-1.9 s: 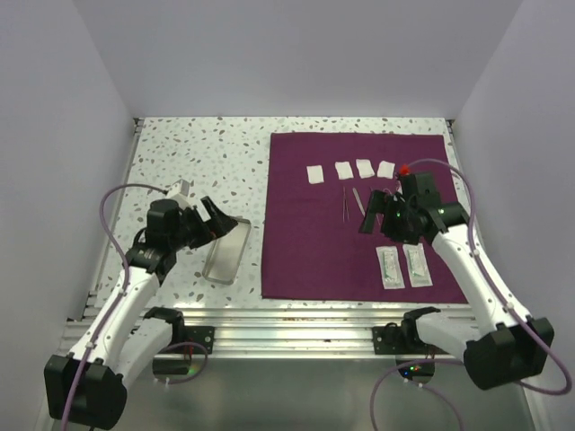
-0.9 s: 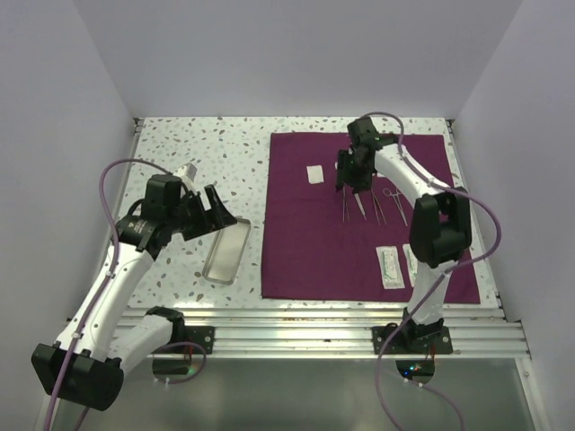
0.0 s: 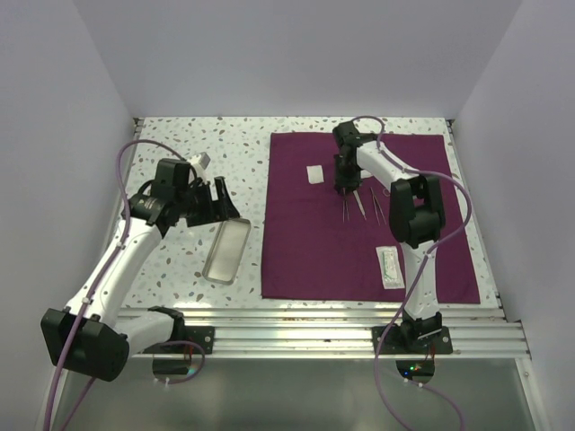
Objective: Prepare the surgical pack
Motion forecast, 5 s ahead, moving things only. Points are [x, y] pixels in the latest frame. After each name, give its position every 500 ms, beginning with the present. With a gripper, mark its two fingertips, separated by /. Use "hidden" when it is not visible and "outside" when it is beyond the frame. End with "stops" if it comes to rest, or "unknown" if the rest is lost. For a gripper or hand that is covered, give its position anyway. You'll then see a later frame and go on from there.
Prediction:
thin steel tweezers: [345, 205] [345, 205] [340, 202] [315, 193] [276, 198] [272, 196] [259, 198] [232, 223] [220, 247] [229, 248] [238, 249]
robot's left gripper: [216, 219]/[238, 214] [217, 219]/[239, 215] [220, 219]/[240, 216] [243, 205]/[261, 204] [265, 207]/[276, 205] [269, 207]/[278, 204] [275, 207]/[275, 207] [234, 242]/[234, 242] [224, 259]/[224, 259] [233, 258]/[233, 258] [233, 258]/[240, 258]
robot's right gripper: [340, 192]/[346, 192] [342, 194]/[346, 194] [346, 196]/[346, 196] [314, 177]/[314, 177] [274, 186]/[274, 186] [270, 183]/[270, 183] [269, 185]/[271, 187] [326, 163]/[344, 170] [330, 177]/[349, 185] [330, 178]/[348, 185] [337, 175]/[356, 180]

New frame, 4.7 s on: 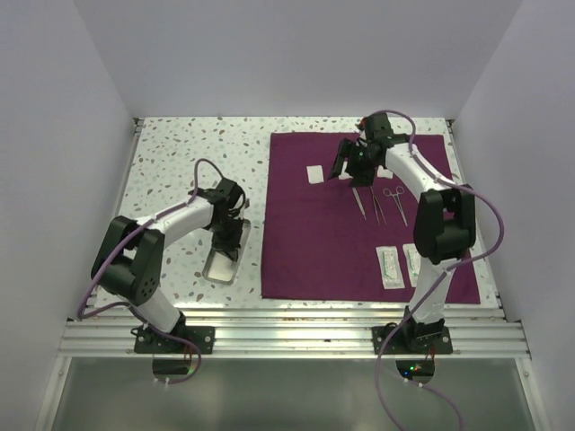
thin steel tweezers: [377, 206] [377, 206] [377, 206] [377, 206] [377, 206] [377, 206] [368, 194] [311, 200] [283, 200] [258, 215] [237, 240]
robot's left gripper: [235, 258]/[237, 258] [232, 255]/[242, 256] [237, 237]/[248, 237] [237, 237]/[248, 237] [240, 237]/[248, 237] [243, 238]/[250, 238] [250, 231]/[259, 231] [278, 202]/[289, 201] [278, 208]/[288, 205] [269, 219]/[269, 219] [236, 251]/[236, 250]
robot's right gripper: [331, 177]/[350, 184] [346, 180]/[361, 182] [354, 193]/[365, 194] [365, 194]/[376, 194] [373, 195]/[379, 195] [374, 197]/[377, 197] [372, 184]/[372, 184] [298, 184]/[298, 184] [280, 184]/[280, 184] [284, 179]/[295, 183] [335, 196]/[349, 197]

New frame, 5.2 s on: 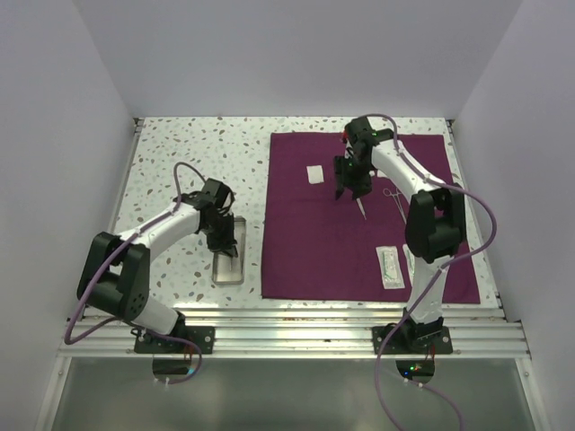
steel scalpel handle: [359, 203] [359, 203] [359, 203] [359, 203] [359, 203] [359, 202] [355, 197] [325, 193] [290, 202] [271, 215] [252, 231]
robot's left gripper: [235, 255]/[235, 255] [234, 261]/[237, 261] [232, 262]/[240, 260] [233, 247]/[245, 245] [235, 239]/[247, 237] [236, 238]/[248, 236] [240, 231]/[253, 228] [266, 217]/[277, 208] [275, 211]/[285, 200] [281, 204]/[283, 202] [252, 228]/[252, 228]
robot's right gripper: [338, 198]/[353, 198] [342, 204]/[358, 204] [343, 204]/[359, 203] [354, 206]/[364, 205] [363, 215]/[367, 215] [365, 216]/[366, 216] [364, 210]/[364, 210] [329, 206]/[329, 206] [292, 219]/[292, 219] [283, 220]/[283, 220] [296, 196]/[313, 196]

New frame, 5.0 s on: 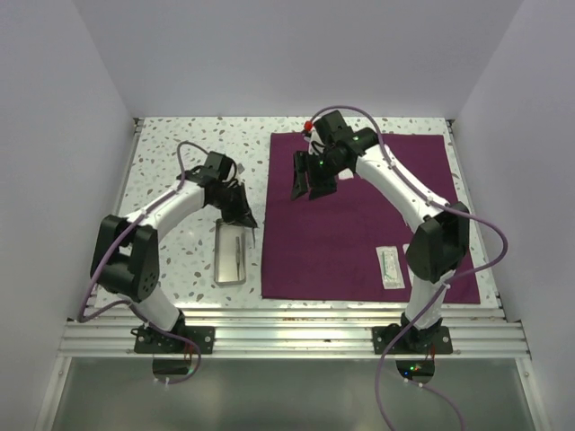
steel scalpel handle: [252, 230] [228, 253] [231, 256] stops
robot's left gripper: [256, 225]/[256, 225] [229, 250]/[229, 250] [226, 248]/[233, 248] [236, 222]/[245, 222] [237, 218]/[246, 218] [237, 217]/[247, 216] [238, 217]/[247, 217] [245, 220]/[255, 219] stops
robot's right gripper: [293, 198]/[309, 198] [337, 189]/[356, 190] [375, 181]/[395, 184] [388, 192]/[406, 193] [393, 214]/[406, 214] [400, 213]/[408, 214] [404, 213]/[405, 213] [400, 209]/[401, 209] [397, 199]/[409, 201] [397, 202]/[406, 203] [399, 203]/[402, 203]

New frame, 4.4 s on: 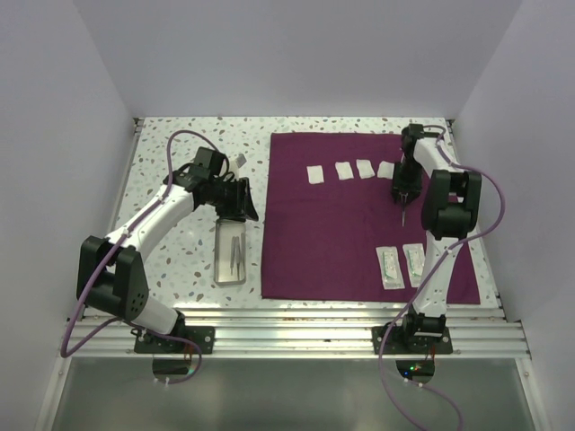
ring-handled steel forceps: [403, 204] [400, 203] [396, 201] [357, 200] [317, 200] [293, 202] [279, 209] [250, 223] [232, 234] stops
robot's left gripper: [246, 219]/[257, 218] [246, 219]/[258, 218] [250, 219]/[262, 217] [261, 211]/[274, 207] [285, 207]/[296, 202] [291, 214]/[302, 208] [295, 218]/[295, 218] [246, 234]/[246, 234] [237, 244]/[237, 244] stops
robot's right gripper: [397, 202]/[407, 203] [399, 203]/[402, 203] [397, 202]/[399, 203] [371, 200]/[373, 201] [309, 198]/[311, 199] [296, 201]/[298, 202] [296, 203]/[297, 203] [309, 194]/[317, 196] [311, 199]/[319, 201] stops

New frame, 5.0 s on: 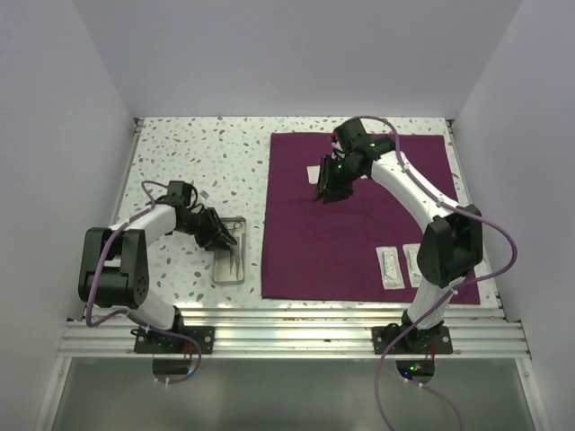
robot's left gripper: [231, 247]/[236, 242] [220, 239]/[226, 234] [232, 235]/[243, 231] [245, 227]/[257, 224] [246, 227]/[258, 224] [245, 226]/[258, 223] [246, 228]/[258, 225] stops
robot's right gripper: [315, 199]/[323, 201] [315, 200]/[324, 201] [359, 227]/[369, 228] [376, 248]/[395, 252] [347, 175]/[363, 179] [356, 158]/[369, 163] [389, 158]/[400, 164] [383, 164]/[393, 170] stops

